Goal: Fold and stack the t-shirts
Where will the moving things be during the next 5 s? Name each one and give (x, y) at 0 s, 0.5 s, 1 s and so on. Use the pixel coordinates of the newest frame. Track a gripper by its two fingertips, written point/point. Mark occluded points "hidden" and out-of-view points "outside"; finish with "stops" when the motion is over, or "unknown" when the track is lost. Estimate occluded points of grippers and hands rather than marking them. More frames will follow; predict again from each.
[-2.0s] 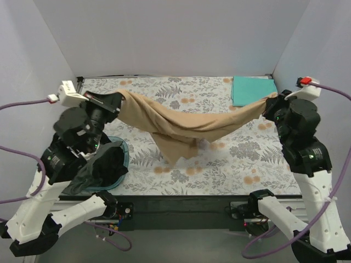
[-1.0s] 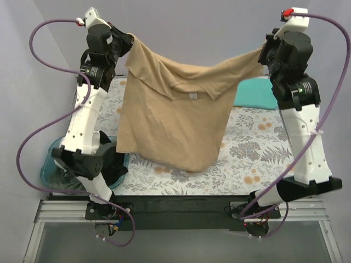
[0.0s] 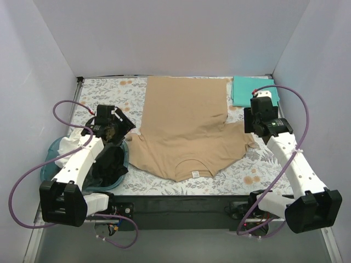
tan t-shirt: (188, 130) (189, 130) (189, 130) (190, 130) (190, 137) (186, 142) stops
robot's left gripper: (125, 137)/(134, 127) (138, 134)/(152, 123) (154, 162)/(170, 154) (151, 152)/(166, 142) (157, 114)/(171, 106) (154, 116)/(169, 110) (151, 136)/(167, 129) (142, 135)/(157, 127) (133, 137)/(149, 130) (143, 112)/(160, 105) (144, 113)/(160, 107)
robot's right gripper: (252, 127)/(270, 126) (230, 118)/(249, 117) (202, 114)/(216, 111) (203, 129)/(218, 127) (183, 167)/(197, 161) (182, 155)/(199, 150) (206, 131)/(223, 130) (214, 133)/(230, 134) (225, 144)/(242, 147) (217, 114)/(235, 115) (208, 113)/(224, 112)

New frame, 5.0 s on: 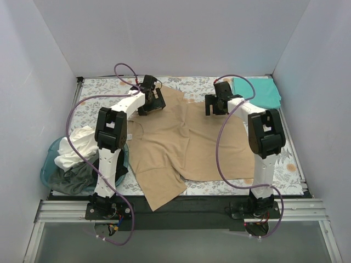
tan t-shirt: (186, 145) (184, 136) (183, 130) (183, 130) (183, 130) (183, 130) (183, 130) (182, 130) (182, 130) (185, 134) (186, 138)
robot's left gripper: (145, 115)/(161, 109) (138, 104)/(152, 97) (137, 100)/(151, 94) (154, 116)/(172, 111) (146, 180)/(165, 174) (138, 193)/(154, 188) (147, 190)/(148, 189) (141, 186)/(142, 186) (146, 184)/(148, 183) (147, 184)/(148, 184) (146, 189)/(147, 189)
robot's right gripper: (209, 114)/(225, 113) (211, 103)/(226, 103) (210, 98)/(225, 98) (214, 108)/(231, 108) (228, 145)/(246, 150) (230, 146)/(247, 151) (230, 146)/(247, 152) (239, 150)/(256, 159) (246, 154)/(256, 160) (251, 157)/(251, 157) (258, 163)/(258, 163)

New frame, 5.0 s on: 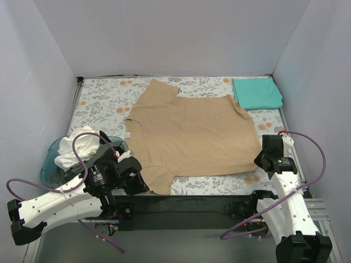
tan t-shirt: (186, 138) (187, 136) (189, 132) (189, 126) (188, 124) stops
robot's left gripper: (147, 190)/(149, 189) (156, 174)/(157, 173) (153, 148)/(154, 147) (147, 130)/(148, 129) (144, 123)/(145, 123) (143, 119)/(151, 113) (139, 133)/(154, 122) (146, 144)/(160, 134) (153, 140)/(158, 137) (158, 128)/(159, 127) (161, 120)/(167, 116)
robot's right gripper: (261, 162)/(262, 162) (260, 159)/(261, 160) (260, 148)/(260, 148) (258, 135)/(259, 135) (254, 128)/(255, 128) (245, 119)/(257, 123) (238, 122)/(255, 127) (212, 129)/(227, 131) (216, 130)/(232, 132) (221, 139)/(237, 141) (225, 142)/(241, 144)

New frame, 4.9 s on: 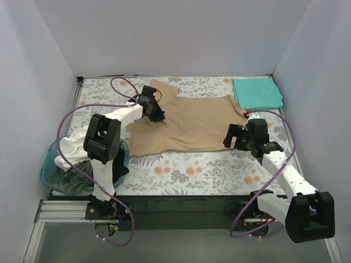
tan t-shirt: (188, 123) (188, 123) (188, 123) (189, 132) (190, 146) stops
robot's left gripper: (163, 119)/(164, 118) (157, 121)/(170, 112) (149, 135)/(164, 126) (147, 149)/(161, 139) (145, 171)/(160, 160) (150, 155)/(166, 144) (150, 151)/(166, 141) (150, 151)/(164, 140) (147, 152)/(162, 141) stops
robot's right gripper: (224, 141)/(241, 143) (226, 142)/(244, 144) (224, 135)/(241, 137) (228, 144)/(245, 149) (235, 158)/(251, 167) (238, 146)/(255, 154) (244, 147)/(260, 157) (243, 142)/(259, 150) (247, 143)/(256, 147) (254, 147)/(254, 147) (254, 141)/(264, 146)

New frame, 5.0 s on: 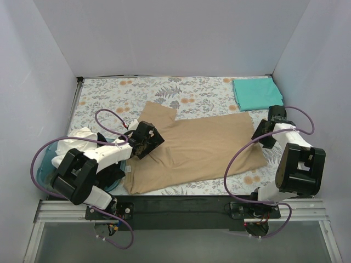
robot's left gripper: (147, 152)/(161, 141) (147, 152)/(161, 141) (146, 152)/(161, 141) (146, 152)/(161, 141) (146, 152)/(161, 141) (147, 152)/(161, 141) (147, 152)/(161, 141) (147, 152)/(161, 141) (146, 153)/(161, 142) (148, 115)/(163, 104) (147, 102)/(160, 96)
robot's right gripper: (254, 141)/(263, 146) (259, 135)/(267, 140) (255, 151)/(262, 154) (259, 154)/(260, 154) (267, 158)/(274, 163) (259, 147)/(265, 150) (261, 155)/(261, 156) (267, 154)/(267, 154) (258, 144)/(260, 145) (248, 118)/(264, 124) (249, 122)/(265, 128)

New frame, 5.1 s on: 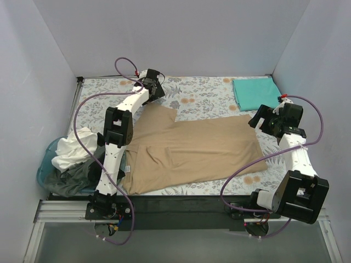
tan t-shirt: (190, 150) (190, 150) (190, 150) (190, 150) (190, 150) (190, 151) (190, 151) (190, 151) (191, 152) (192, 154) (194, 157)
robot's left gripper: (147, 103)/(159, 97) (145, 104)/(153, 101) (147, 105)/(148, 104) (146, 104)/(147, 104) (146, 102)/(147, 102) (146, 107)/(147, 106) (145, 109)/(146, 109) (144, 107)/(145, 107) (143, 110)/(144, 110) (144, 124)/(145, 124) (137, 138)/(138, 137)
robot's right gripper: (250, 122)/(266, 128) (251, 121)/(267, 128) (251, 121)/(268, 128) (245, 122)/(262, 127) (242, 112)/(259, 117) (237, 117)/(252, 120) (241, 118)/(252, 119) (244, 118)/(244, 118) (245, 121)/(245, 121) (247, 126)/(247, 126) (250, 127)/(250, 127)

